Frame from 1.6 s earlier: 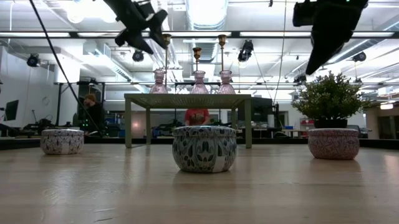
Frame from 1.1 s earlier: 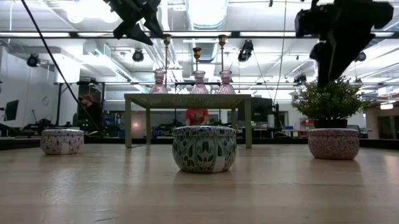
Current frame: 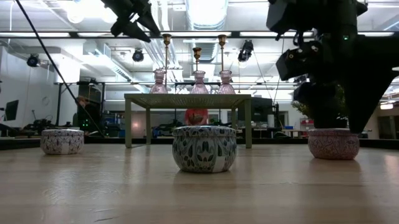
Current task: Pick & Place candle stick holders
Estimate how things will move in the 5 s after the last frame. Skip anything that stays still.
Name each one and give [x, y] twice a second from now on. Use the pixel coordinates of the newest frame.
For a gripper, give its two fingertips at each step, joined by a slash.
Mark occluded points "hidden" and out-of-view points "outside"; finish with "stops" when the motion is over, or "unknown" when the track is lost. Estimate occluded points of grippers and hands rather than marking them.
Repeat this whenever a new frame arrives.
pink patterned round tin: [334, 144] [334, 144] [335, 143] [336, 140] [337, 137] [317, 98] [268, 67] [247, 64] [239, 75] [233, 85] [231, 86]
robot's right gripper: [353, 134]/[322, 139] [349, 151]/[319, 152] [346, 151]/[323, 152] [336, 150]/[331, 153] [335, 148]/[339, 152] [314, 104]/[324, 113] [250, 62]/[271, 76] [233, 62]/[252, 75] [223, 74]/[241, 84] [221, 84]/[239, 93] [219, 86]/[237, 96]

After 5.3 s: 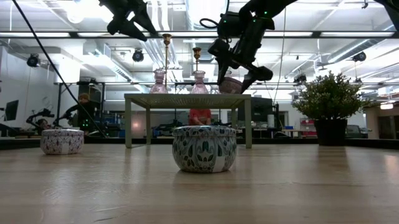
robot's left gripper: [147, 39]/[155, 32] [147, 39]/[155, 32] [147, 39]/[155, 32] [147, 39]/[155, 32] [146, 39]/[155, 32] [146, 39]/[154, 32] [141, 36]/[149, 29] [139, 38]/[147, 31] [132, 45]/[140, 38] [125, 56]/[133, 50] [125, 54]/[133, 46]
robot's right gripper: [219, 86]/[236, 96] [218, 87]/[237, 97] [218, 86]/[237, 96] [214, 79]/[233, 91] [221, 81]/[241, 92] [217, 66]/[236, 78] [230, 49]/[248, 62] [241, 34]/[257, 49] [255, 32]/[273, 44] [263, 26]/[276, 43] [254, 19]/[238, 45]

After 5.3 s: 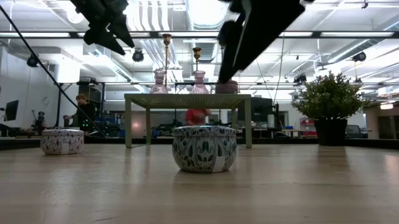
green leaf-patterned round tin: [204, 149] [204, 149] [205, 149] [206, 149] [206, 150] [204, 146] [196, 129] [199, 119] [196, 101] [188, 83] [186, 66]
robot's left gripper: [125, 53]/[134, 45] [126, 51]/[134, 44] [127, 51]/[134, 43] [125, 49]/[132, 41] [125, 48]/[132, 40] [124, 48]/[131, 40] [123, 47]/[130, 39] [123, 47]/[130, 39] [123, 46]/[129, 38] [121, 45]/[128, 37] [120, 45]/[126, 37]
robot's right gripper: [236, 67]/[221, 80] [229, 89]/[209, 106] [194, 126]/[184, 130] [201, 144]/[196, 142] [203, 148]/[200, 147] [192, 143]/[196, 145] [177, 119]/[195, 130] [176, 116]/[203, 128] [174, 95]/[204, 109] [166, 70]/[191, 85] [172, 59]/[193, 74]

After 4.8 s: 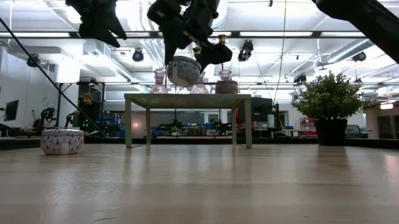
green leaf-patterned round tin: [184, 72] [186, 66] [190, 71] [195, 76] [199, 80] [197, 85] stops
robot's right gripper: [169, 64]/[191, 79] [171, 54]/[191, 68] [179, 65]/[198, 74] [186, 73]/[205, 79] [189, 77]/[208, 82] [186, 81]/[206, 86] [185, 81]/[206, 88] [185, 80]/[206, 87] [182, 68]/[202, 76] [194, 54]/[206, 58] [205, 65]/[205, 65]

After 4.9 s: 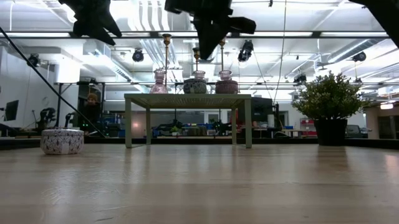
robot's left gripper: [115, 43]/[121, 35] [116, 43]/[121, 34] [116, 42]/[120, 33] [116, 42]/[120, 33] [116, 42]/[120, 33] [116, 42]/[120, 33] [115, 43]/[120, 34] [111, 46]/[114, 37] stops
robot's right gripper: [203, 58]/[204, 59] [201, 67]/[201, 67] [193, 63]/[193, 63] [188, 77]/[188, 77] [191, 83]/[191, 83] [193, 84]/[193, 84] [187, 81]/[187, 81] [199, 53]/[199, 53] [233, 36]/[233, 36] [234, 4]/[234, 4] [276, 9]/[276, 9]

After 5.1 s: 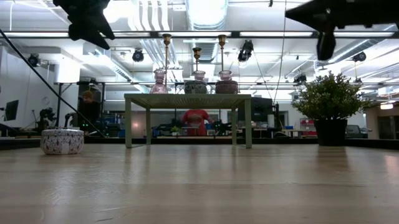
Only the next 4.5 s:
robot's left gripper: [110, 47]/[115, 37] [109, 47]/[115, 37] [110, 49]/[116, 39] [110, 50]/[117, 40] [106, 53]/[111, 42] [82, 82]/[84, 68] [70, 111]/[78, 99] [71, 122]/[80, 109] [78, 124]/[83, 110] [61, 134]/[68, 119]
robot's right gripper: [283, 14]/[283, 14] [301, 34]/[301, 34] [309, 45]/[309, 45] [314, 54]/[314, 54] [316, 58]/[316, 58] stops

